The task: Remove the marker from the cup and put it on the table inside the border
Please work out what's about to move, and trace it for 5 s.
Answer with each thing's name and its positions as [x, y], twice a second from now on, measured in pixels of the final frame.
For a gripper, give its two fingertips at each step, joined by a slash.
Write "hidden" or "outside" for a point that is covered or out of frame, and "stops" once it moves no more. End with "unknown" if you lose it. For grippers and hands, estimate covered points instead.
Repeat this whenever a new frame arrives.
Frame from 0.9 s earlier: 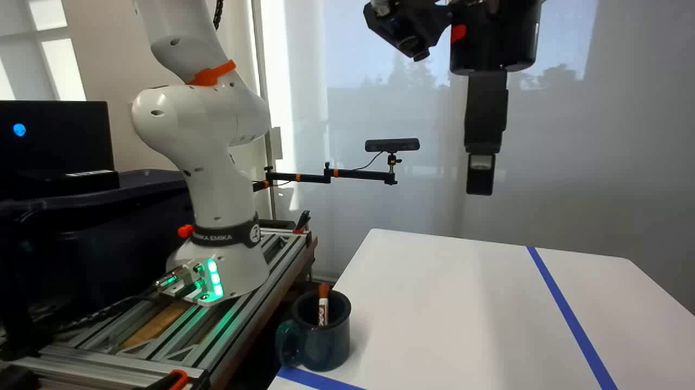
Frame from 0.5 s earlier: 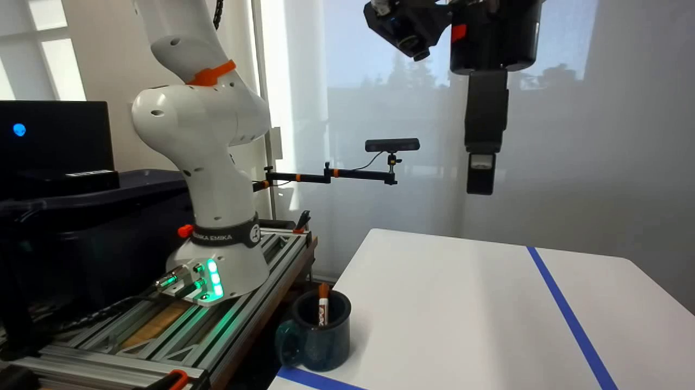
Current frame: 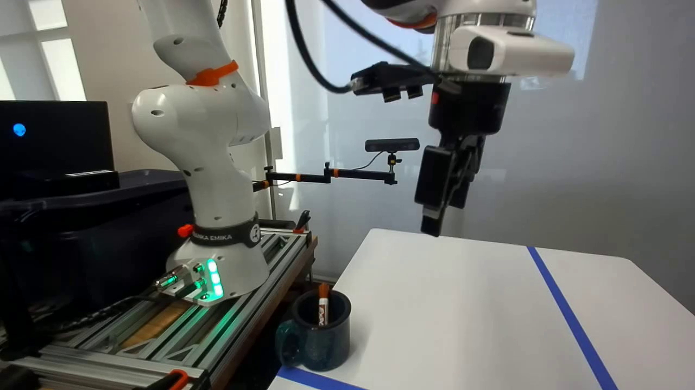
gripper: [432, 234]/[454, 209] [368, 260]/[409, 239] [351, 261]/[397, 249] [345, 262]/[392, 253] [318, 262]/[367, 258] [309, 266]/[359, 266] [306, 273]/[355, 276] [302, 282]/[349, 287] [309, 287]/[340, 292] [308, 291]/[335, 296] [310, 293]/[334, 299]

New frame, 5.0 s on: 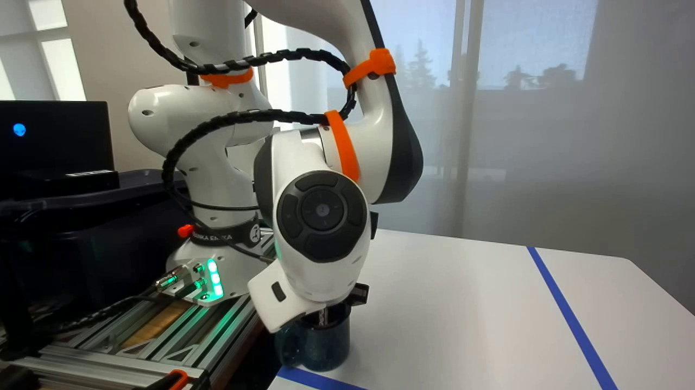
white marker with orange-brown cap: [323, 316] [323, 316] [323, 316] [328, 306] [351, 282] [389, 275] [414, 286] [420, 323] [421, 340] [413, 340] [407, 339]
gripper: [310, 293]/[334, 299] [310, 298]/[332, 303] [316, 301]/[326, 303] [322, 291]/[332, 293] [342, 259]/[353, 260] [385, 234]/[395, 233] [405, 277]/[414, 276] [405, 318]/[414, 317] [410, 324]/[421, 322] [392, 317]/[425, 308] [382, 279]/[413, 260]

